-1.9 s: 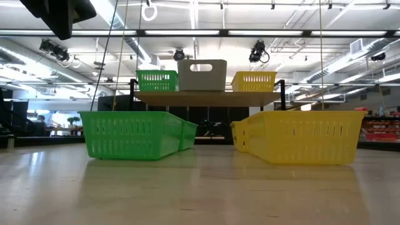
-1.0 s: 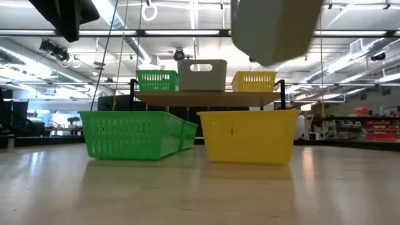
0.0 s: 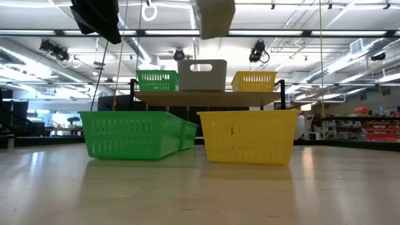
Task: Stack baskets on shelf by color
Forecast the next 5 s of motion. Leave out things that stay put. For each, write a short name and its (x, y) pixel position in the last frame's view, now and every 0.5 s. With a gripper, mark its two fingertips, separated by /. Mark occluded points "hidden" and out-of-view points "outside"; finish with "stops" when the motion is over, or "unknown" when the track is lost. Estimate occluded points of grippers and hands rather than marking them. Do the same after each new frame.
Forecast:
gray plastic bin with handle slots: (213, 10) (211, 26) (212, 43) (216, 54) (214, 57) (213, 58) (213, 58) (208, 46) (217, 47) (213, 65) (212, 69)
gray plastic bin with handle slots: (202, 76) (202, 76) (206, 75) (212, 74) stops
robot's right gripper: outside (211, 23)/(211, 23) (220, 37)/(220, 37) (220, 37)/(220, 38) (217, 33)/(218, 35) (230, 42)/(231, 45) (231, 50)/(231, 53) (220, 41)/(220, 41) (232, 37)/(232, 37) (229, 39)/(229, 40) (223, 30)/(223, 33)

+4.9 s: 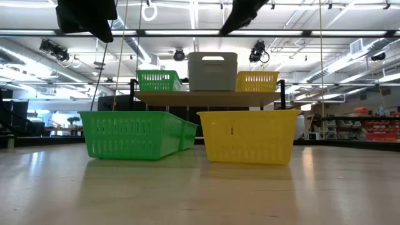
gray plastic bin with handle slots: (212, 69) (212, 69) (212, 69) (212, 69) (211, 68) (207, 69) stops
robot's left gripper: (107, 41)/(110, 19) (174, 1)/outside (196, 12)/(200, 6) (200, 44)/(202, 42) (197, 59)/(198, 59) stops
robot's right gripper: (222, 31)/(222, 33) (252, 17)/(255, 27) outside/(282, 7) outside/(284, 6) outside/(284, 6) outside/(282, 8) stops

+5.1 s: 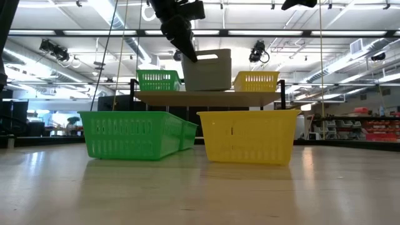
robot's left gripper: (196, 60)/(196, 60) (197, 60)/(197, 60) (198, 60)/(198, 60) (199, 59)/(198, 60) (200, 55)/(199, 57) (193, 21)/(193, 19) outside (139, 13)/outside (103, 32)/(84, 9) (100, 26)/outside (70, 57)/(38, 33)
robot's right gripper: outside/(283, 9) outside/(283, 9) outside/(283, 9) outside/(282, 9) outside/(282, 9) outside/(282, 8) outside/(285, 10) outside/(294, 14) outside/(307, 19) outside outside

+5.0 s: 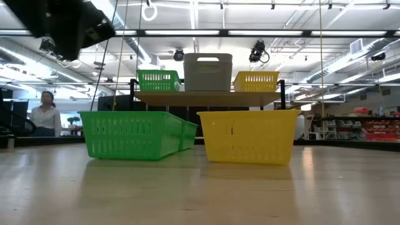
green slotted basket: (131, 135) (131, 135) (131, 135) (124, 128) (135, 74) (151, 22) (151, 20) (150, 32) (154, 54) (161, 60) (161, 67)
robot's left gripper: (70, 57)/(38, 33) (98, 62)/(77, 47) (120, 85)/(103, 78) (94, 148)/(78, 149) (104, 62)/(104, 62) outside (139, 16)/(139, 16) (144, 25)/(143, 25) (144, 55)/(144, 55) (152, 58)/(152, 58) (153, 60)/(152, 59)

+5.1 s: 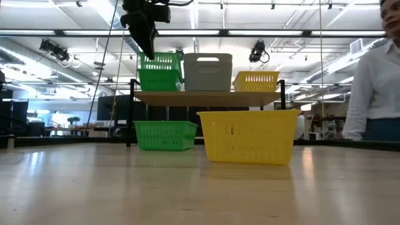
green slotted basket: (161, 69) (161, 74) (161, 79) stops
yellow slotted basket: (249, 137) (249, 137) (249, 137) (249, 137) (248, 135) (244, 125) (244, 100) (250, 54) (256, 21) (257, 43) (255, 57)
robot's left gripper: (153, 60)/(152, 59) (153, 60)/(153, 59) (156, 37)/(155, 36) outside outside outside outside outside outside outside outside
robot's right gripper: outside outside outside outside/(264, 42) (259, 81)/(259, 105) (259, 117)/(259, 125) (266, 44)/(266, 46) outside (263, 6)/(263, 6) (266, 29)/(265, 29) (263, 46)/(262, 46)

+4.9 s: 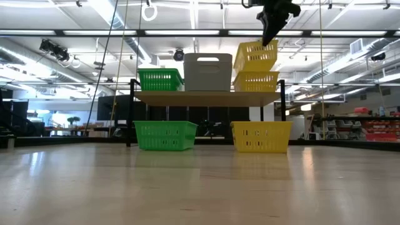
yellow slotted basket: (256, 57) (254, 59) (253, 62) (255, 74) (256, 79) stops
robot's right gripper: (264, 45)/(263, 45) (260, 46)/(260, 46) (260, 46)/(259, 47) (260, 47)/(259, 48) (264, 44)/(264, 46) (269, 9)/(268, 21) outside/(251, 8) outside/(249, 4) stops

